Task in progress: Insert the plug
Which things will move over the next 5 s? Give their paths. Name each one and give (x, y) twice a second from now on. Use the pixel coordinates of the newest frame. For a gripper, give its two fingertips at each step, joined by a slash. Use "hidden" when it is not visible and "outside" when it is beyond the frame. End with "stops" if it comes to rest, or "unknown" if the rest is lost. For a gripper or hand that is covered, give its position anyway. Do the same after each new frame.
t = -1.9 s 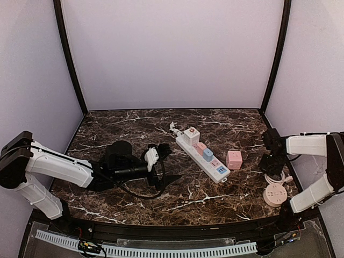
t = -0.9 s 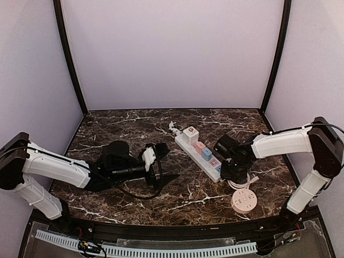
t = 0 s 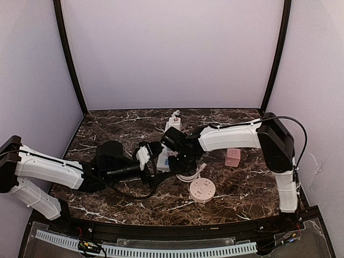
round pink socket with cord: (201, 187) (185, 185) stops
pink cube plug adapter: (233, 157) (233, 157) (233, 157) (233, 157) (233, 157) (233, 157) (232, 157) (221, 157) (204, 166) (193, 173) (192, 176)
robot's left gripper: (163, 149)/(174, 173) (162, 148)/(173, 172) (162, 148)/(173, 172) (163, 150)/(173, 175) (166, 156)/(174, 181) (166, 157)/(174, 182) (166, 157)/(174, 182) (166, 157)/(173, 183) (171, 160)/(172, 187) (186, 157)/(185, 182) (191, 168)/(189, 183)
robot's right gripper: (177, 172)/(178, 172) (170, 167)/(177, 167) (177, 147)/(197, 146) (210, 152)/(232, 154) (224, 152)/(245, 157) (223, 155)/(241, 160) (228, 156)/(239, 158) (217, 153)/(230, 153) (198, 169)/(208, 166) (188, 175)/(198, 172) (187, 178)/(198, 176)

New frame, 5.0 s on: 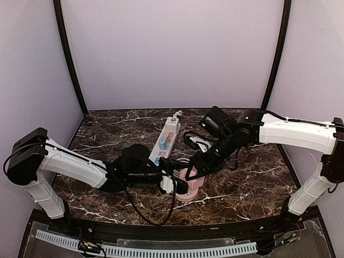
pink cube plug adapter: (192, 177) (193, 170) (191, 164) (190, 162) (195, 158) (198, 160) (199, 163) (199, 170) (199, 175) (198, 177) (197, 179)
robot's left gripper: (191, 168)/(189, 183) (190, 163)/(189, 179) (190, 155)/(193, 172) (190, 153)/(194, 170) (177, 150)/(186, 177) (153, 142)/(170, 164) (133, 143)/(153, 155) (126, 146)/(147, 157) (119, 144)/(140, 154) stops
robot's right gripper: (187, 179)/(198, 176) (187, 166)/(205, 162) (187, 165)/(205, 163) (187, 162)/(199, 161) (191, 160)/(203, 159) (191, 165)/(204, 163) (191, 164)/(205, 163) (191, 176)/(204, 173) (192, 179)/(205, 176) (191, 181)/(204, 177) (190, 182)/(203, 179)

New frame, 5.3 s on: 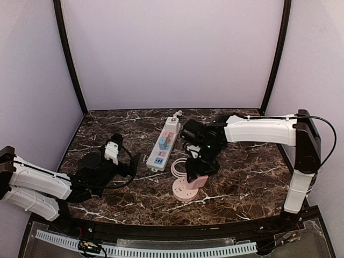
robot's left gripper: (119, 143)/(140, 154) (118, 143)/(140, 153) (117, 142)/(139, 152) (117, 142)/(138, 152) (116, 142)/(138, 152) (116, 142)/(138, 152) (116, 142)/(138, 152) (103, 136)/(125, 144) (80, 131)/(101, 133) (73, 129)/(92, 130) (74, 137)/(93, 138)
robot's right gripper: (190, 181)/(202, 178) (188, 182)/(202, 179) (188, 182)/(201, 179) (188, 183)/(201, 180) (188, 185)/(202, 182) (187, 183)/(201, 180) (180, 163)/(204, 159) (209, 134)/(234, 133) (243, 133)/(264, 134) (250, 128)/(270, 128) (251, 133)/(271, 131)

